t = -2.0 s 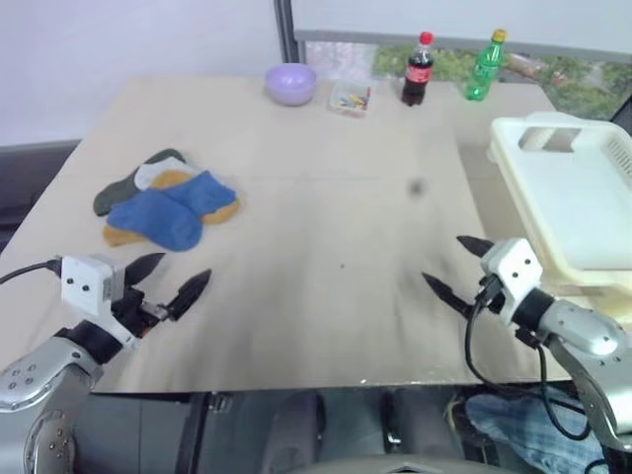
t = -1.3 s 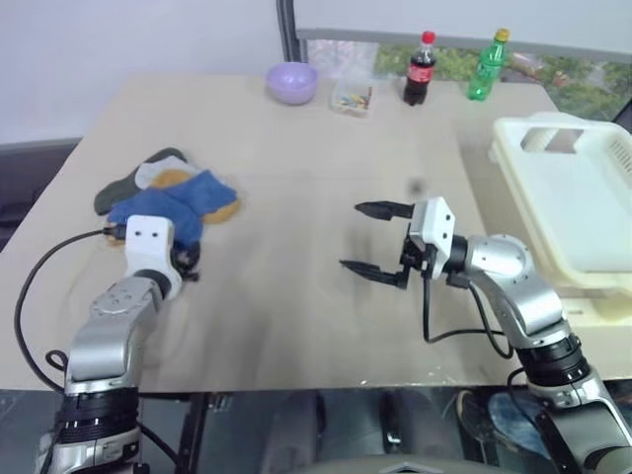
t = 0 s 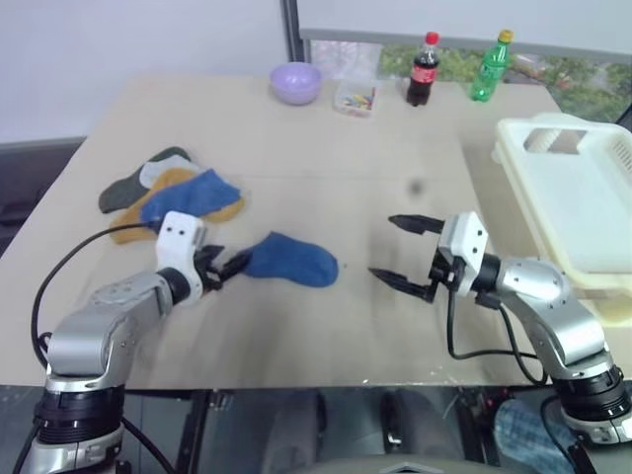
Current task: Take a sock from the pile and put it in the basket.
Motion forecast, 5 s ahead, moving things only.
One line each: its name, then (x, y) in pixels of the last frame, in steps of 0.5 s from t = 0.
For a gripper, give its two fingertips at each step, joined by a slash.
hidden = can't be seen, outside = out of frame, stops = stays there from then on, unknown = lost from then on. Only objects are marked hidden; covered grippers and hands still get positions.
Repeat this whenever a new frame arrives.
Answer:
blue sock: (288, 261) (298, 264) (309, 267) (312, 268) (312, 266) (348, 278) (359, 281) stops
left gripper: (224, 247)/(252, 253) (266, 246)/(287, 254) (322, 244)/(334, 252) (335, 248)/(344, 255) (293, 250)/(298, 255) (316, 260)/(322, 264) (235, 216)/(264, 221) (220, 180)/(245, 179) (220, 185)/(228, 185) (216, 191)/(252, 193) (219, 193)/(245, 194)
right gripper: (388, 218)/(368, 269) (394, 215)/(372, 263) (400, 210)/(374, 255) (393, 222)/(370, 254) (359, 255)/(352, 265) (401, 267)/(393, 280) (408, 222)/(387, 261) (401, 200)/(376, 243) stops

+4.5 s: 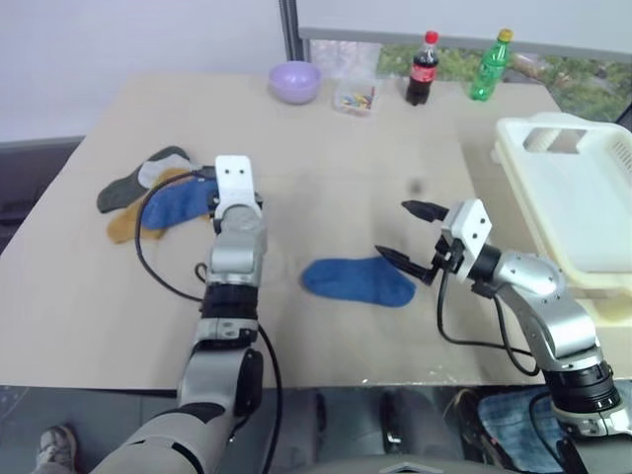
left gripper: (216, 191)/(252, 193) (219, 193)/(245, 194) (223, 193)/(234, 193) (221, 192)/(238, 192) (218, 193)/(241, 193) (224, 195)/(233, 195) (214, 194)/(248, 195) (217, 194)/(251, 196) (219, 194)/(247, 196) (222, 194)/(241, 196) (221, 190)/(228, 191)
right gripper: (401, 203)/(375, 247) (402, 204)/(376, 247) (403, 205)/(376, 247) (403, 205)/(376, 247) (403, 205)/(376, 247) (404, 206)/(377, 248) (404, 206)/(377, 248) (400, 205)/(373, 249) (401, 188)/(374, 235) (405, 170)/(376, 220) (407, 163)/(378, 214)

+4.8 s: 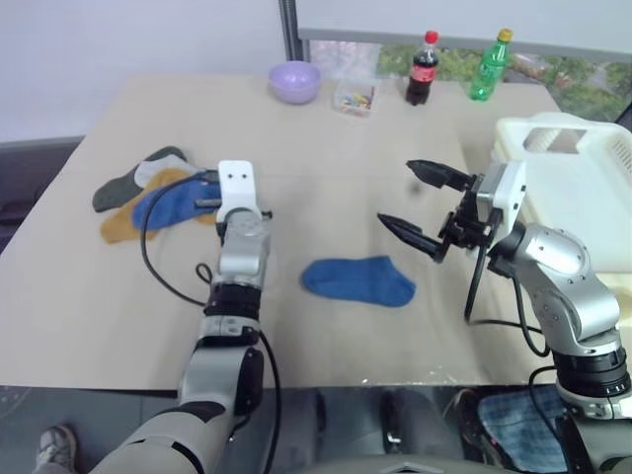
blue sock: (183, 200) (190, 200) (198, 199) (198, 195) (199, 195) (199, 195) (204, 197) (213, 200) (226, 201) (266, 203) (314, 211)
mustard yellow sock: (146, 209) (157, 210) (169, 211) (171, 210) (172, 209) (173, 208) stops
mustard yellow sock: (196, 204) hidden hidden hidden hidden (222, 199) hidden hidden hidden hidden (222, 199)
light grey sock: (177, 179) (188, 179) (200, 180) stops
dark green sock: (137, 182) (148, 182) (159, 183) stops
left gripper: (226, 195)/(234, 196) (212, 183)/(220, 184) (198, 171)/(205, 172) (195, 166)/(209, 169) (205, 169)/(226, 175) (214, 172)/(244, 181) (229, 179)/(242, 182) (242, 186)/(249, 187) (257, 188)/(264, 190) (294, 184)/(303, 184) (306, 178)/(320, 182)
right gripper: (406, 163)/(377, 214) (408, 164)/(379, 215) (409, 166)/(380, 215) (410, 168)/(381, 217) (412, 171)/(381, 220) (413, 175)/(382, 222) (413, 177)/(383, 224) (414, 177)/(385, 225) (413, 176)/(385, 227) (415, 180)/(386, 229) (412, 199)/(383, 241)

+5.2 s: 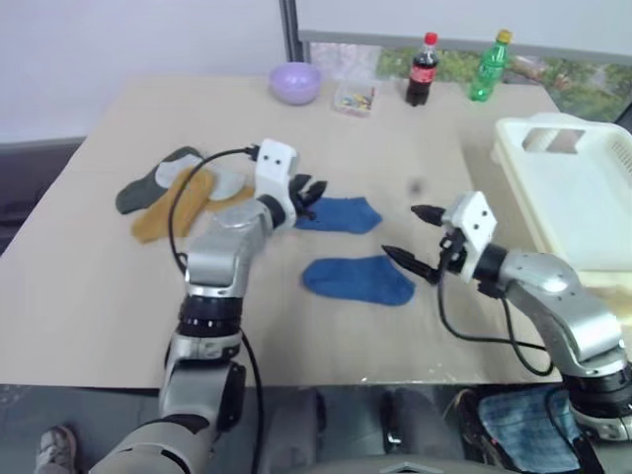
blue sock: (359, 281) (359, 281) (359, 281) (359, 281) (359, 281) (359, 281) (362, 283) (377, 289) (391, 293) (391, 291) (397, 292)
blue sock: (334, 214) (341, 214) (346, 214) (356, 249) (361, 267) (359, 273) (362, 279) (377, 285) (392, 288) (391, 288) (397, 290)
left gripper: (311, 176)/(327, 182) (305, 191)/(316, 196) (310, 209)/(315, 212) (316, 240)/(322, 243) (314, 257)/(323, 262) (299, 263)/(316, 275) (306, 276)/(325, 288) (364, 285)/(375, 294) (408, 281)/(417, 296) (363, 273)/(378, 295) (330, 270)/(348, 298)
right gripper: (411, 207)/(382, 246) (402, 206)/(383, 229) (392, 210)/(388, 218) (405, 253)/(402, 259) (408, 271)/(403, 276) (400, 266)/(396, 274) (386, 273)/(382, 279) (385, 288)/(382, 294) (393, 299)/(390, 305) (397, 270)/(381, 288) (406, 264)/(387, 287)

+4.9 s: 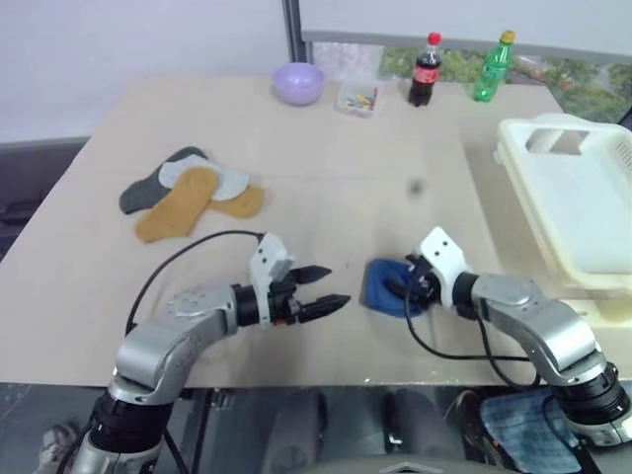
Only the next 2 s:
blue sock: (394, 289) (411, 304) (434, 252) (525, 199) (570, 192)
blue sock: (394, 287) (411, 302) (434, 250) (525, 197) (570, 190)
left gripper: (332, 271)/(351, 297) (321, 268)/(340, 300) (334, 266)/(348, 305) (363, 235)/(379, 275) (379, 211)/(400, 249)
right gripper: (406, 257)/(384, 282) (408, 295)/(401, 304) (432, 246)/(428, 251) (530, 190)/(526, 196) (575, 184)/(570, 192)

